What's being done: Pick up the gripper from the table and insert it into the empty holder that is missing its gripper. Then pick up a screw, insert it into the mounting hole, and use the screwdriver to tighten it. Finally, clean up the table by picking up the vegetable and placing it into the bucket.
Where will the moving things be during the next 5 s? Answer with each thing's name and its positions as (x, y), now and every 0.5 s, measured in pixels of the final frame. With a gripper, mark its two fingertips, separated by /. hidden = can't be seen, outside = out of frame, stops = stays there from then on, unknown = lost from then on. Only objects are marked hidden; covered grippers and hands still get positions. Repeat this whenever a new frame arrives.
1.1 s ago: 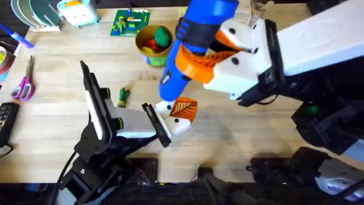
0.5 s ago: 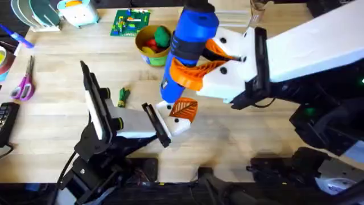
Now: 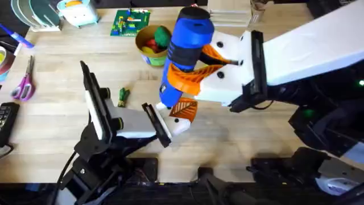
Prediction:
blue electric screwdriver: (184, 55) (176, 50) (177, 48) (175, 48) (173, 48) (173, 49) (173, 45) (179, 24) (224, 13) hidden hidden
right gripper: (168, 71)/(182, 47) (162, 62)/(173, 38) (162, 60)/(174, 36) (160, 60)/(172, 36) (159, 60)/(169, 37) (159, 60)/(169, 38) (159, 55)/(171, 32) (163, 27)/(181, 5) (209, 9)/(220, 0) (237, 34)/(240, 25) (237, 46)/(240, 28)

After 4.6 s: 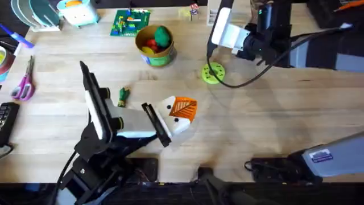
green toy asparagus bundle: (123, 101) (123, 101) (123, 101) (123, 101) (123, 101) (123, 101) (123, 101) (123, 101) (123, 101) (123, 101) (121, 93)
left gripper: (196, 100)/(197, 102) (195, 100)/(198, 103) (193, 96)/(201, 106) (170, 79)/(195, 105) (102, 54)/(147, 69) (80, 76)/(129, 82) (77, 88)/(128, 88) (88, 90)/(126, 92) (100, 99)/(128, 103) (107, 103)/(131, 106) (114, 95)/(126, 98)
right gripper: (241, 41)/(243, 31) (236, 48)/(240, 27) (232, 46)/(237, 20) (231, 16)/(235, 0) (221, 14)/(227, 0) (220, 15)/(227, 0) (220, 16)/(227, 0) (220, 17)/(227, 0) (220, 18)/(227, 0) (221, 21)/(227, 0) (221, 22)/(227, 0)

